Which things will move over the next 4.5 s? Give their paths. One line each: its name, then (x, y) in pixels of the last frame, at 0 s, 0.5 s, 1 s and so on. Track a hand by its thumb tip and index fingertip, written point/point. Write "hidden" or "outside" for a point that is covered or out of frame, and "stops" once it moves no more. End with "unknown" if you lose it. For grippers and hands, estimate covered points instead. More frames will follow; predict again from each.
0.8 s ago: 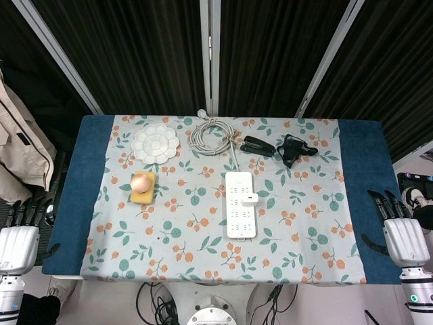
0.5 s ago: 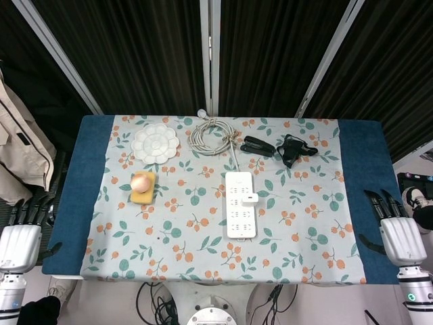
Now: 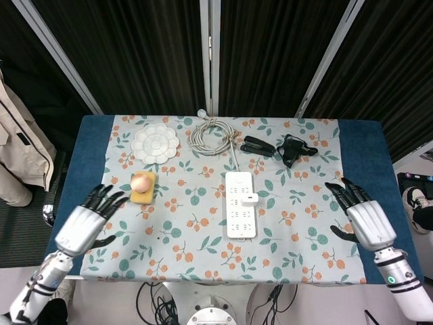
white charger plug: (250, 199) (250, 199) (250, 199) (250, 199) (250, 199) (252, 199) (255, 199) (257, 198) (270, 192) hidden
left robot hand: (115, 236)/(129, 198) (199, 257)/(229, 238) (213, 255)/(243, 237) (220, 253)/(250, 235) (221, 252)/(251, 234) (220, 252)/(250, 233) (219, 252)/(249, 231) (220, 251)/(249, 229) (217, 245)/(245, 222) (176, 216)/(194, 184)
right robot hand: (331, 227)/(325, 183) (273, 214)/(252, 179) (258, 210)/(236, 179) (251, 207)/(233, 183) (249, 206)/(238, 191) (250, 206)/(243, 195) (253, 206)/(246, 195) (255, 205)/(248, 194) (268, 199)/(262, 187) (277, 200)/(265, 175)

